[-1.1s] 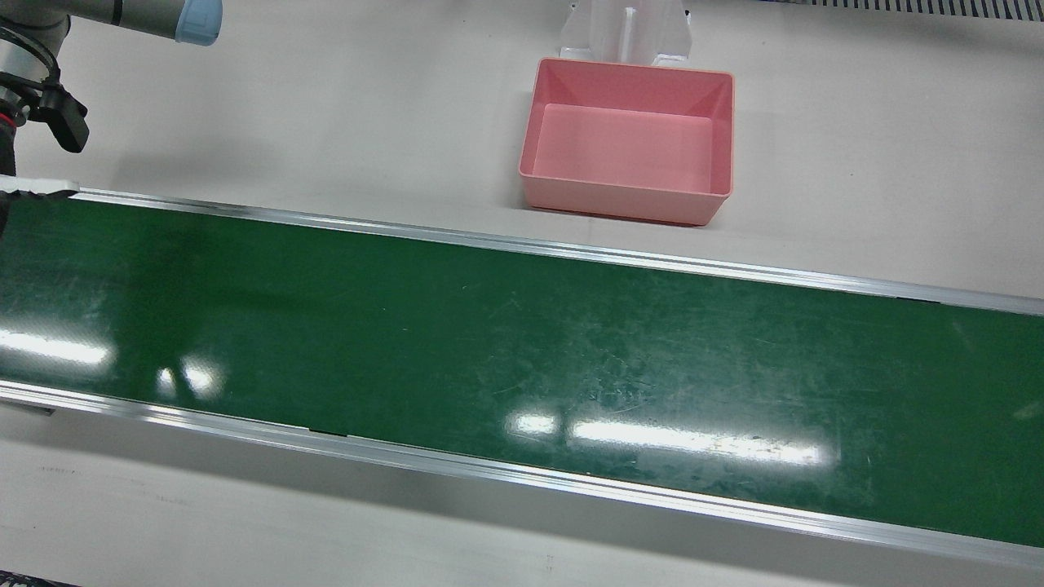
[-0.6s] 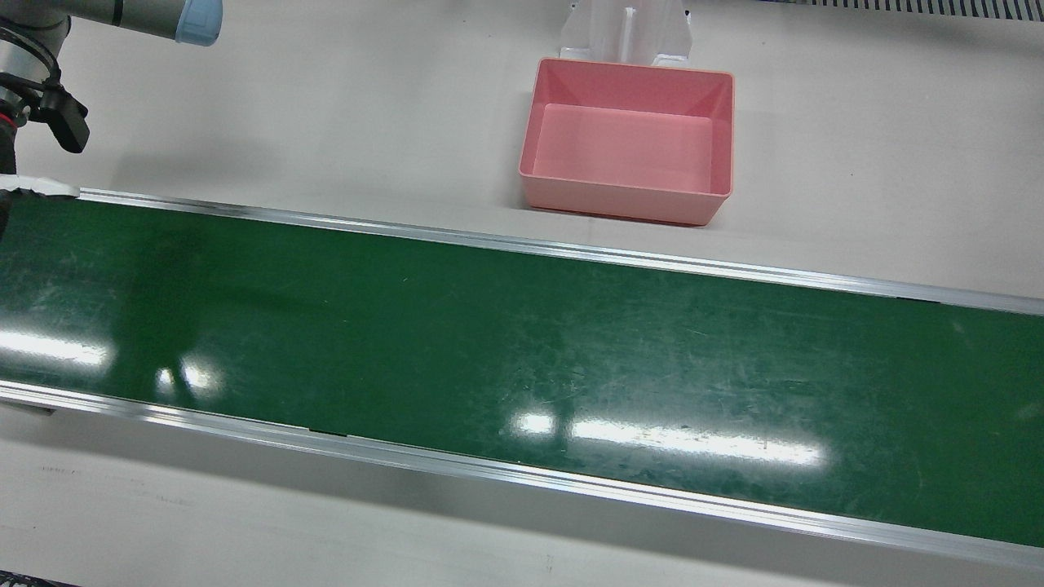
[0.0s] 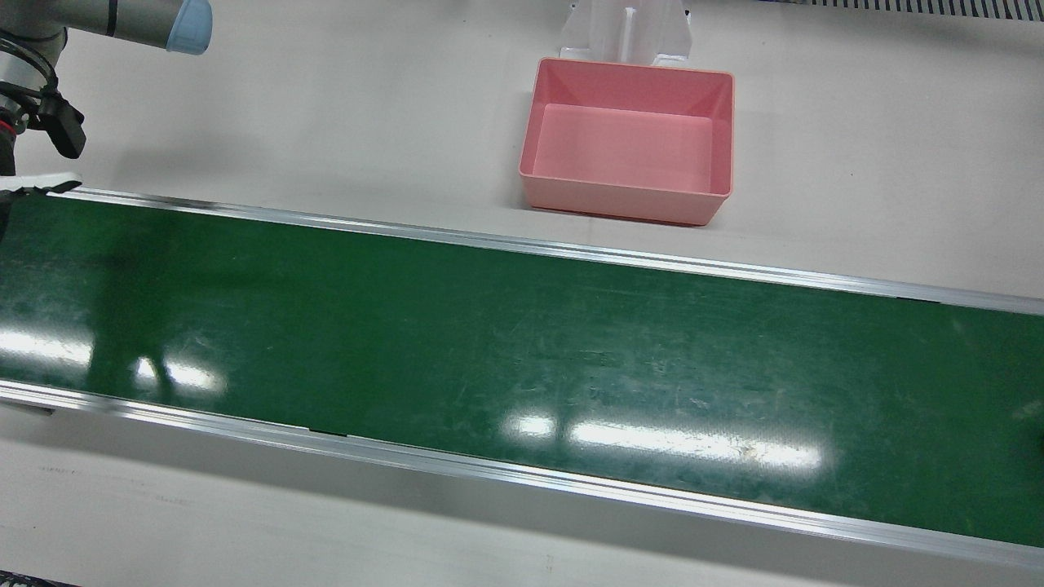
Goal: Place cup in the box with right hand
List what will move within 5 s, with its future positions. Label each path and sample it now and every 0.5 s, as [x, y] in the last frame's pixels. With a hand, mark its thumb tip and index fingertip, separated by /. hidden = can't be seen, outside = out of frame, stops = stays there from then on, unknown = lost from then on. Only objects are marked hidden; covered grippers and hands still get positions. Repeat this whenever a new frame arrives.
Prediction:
blue plastic cup: hidden hidden [873, 400] [766, 383] [648, 366] [527, 350] [408, 334] [341, 324] [254, 312] [164, 300] [140, 256]
white robot hand: [80, 183]/[0, 310] [93, 193]/[11, 330] [107, 203]/[22, 351] [46, 209]/[7, 340] [15, 212]/[0, 332] [13, 213]/[0, 329] [12, 213]/[0, 326] [58, 208]/[0, 333] [100, 234]/[46, 335] [142, 264]/[98, 337] [203, 249]/[172, 301]

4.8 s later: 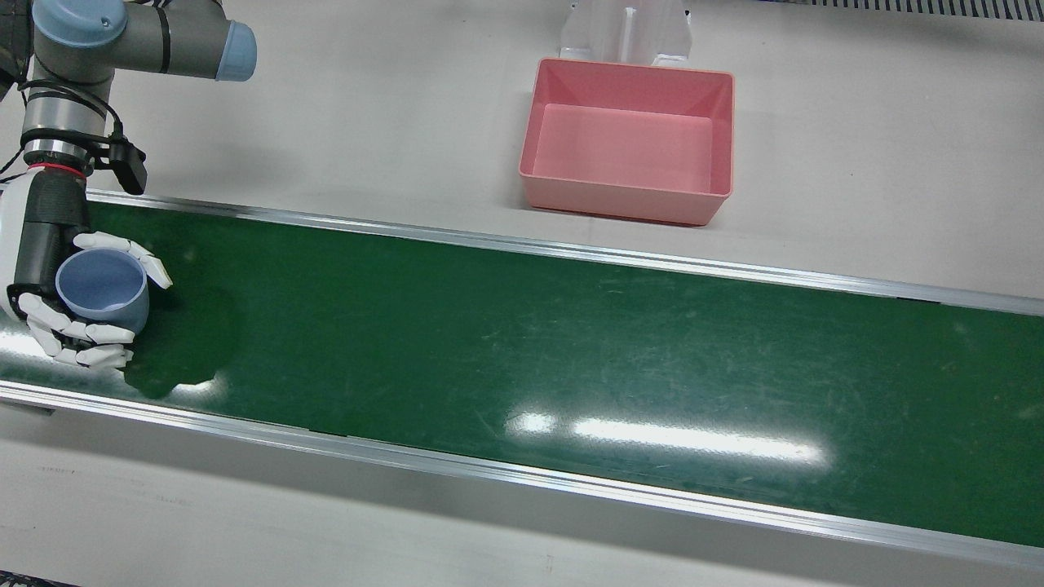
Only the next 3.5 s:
blue plastic cup: [104, 292] [207, 187] [310, 82] [411, 44] [511, 34] [569, 48] [563, 99] [558, 145]
white robot hand: [170, 284]/[132, 338] [267, 182]/[249, 232] [364, 81]/[365, 126] [453, 45]/[469, 88] [539, 37]/[567, 79] [540, 40]/[578, 79] [413, 57]/[457, 92] [300, 73]/[349, 104]

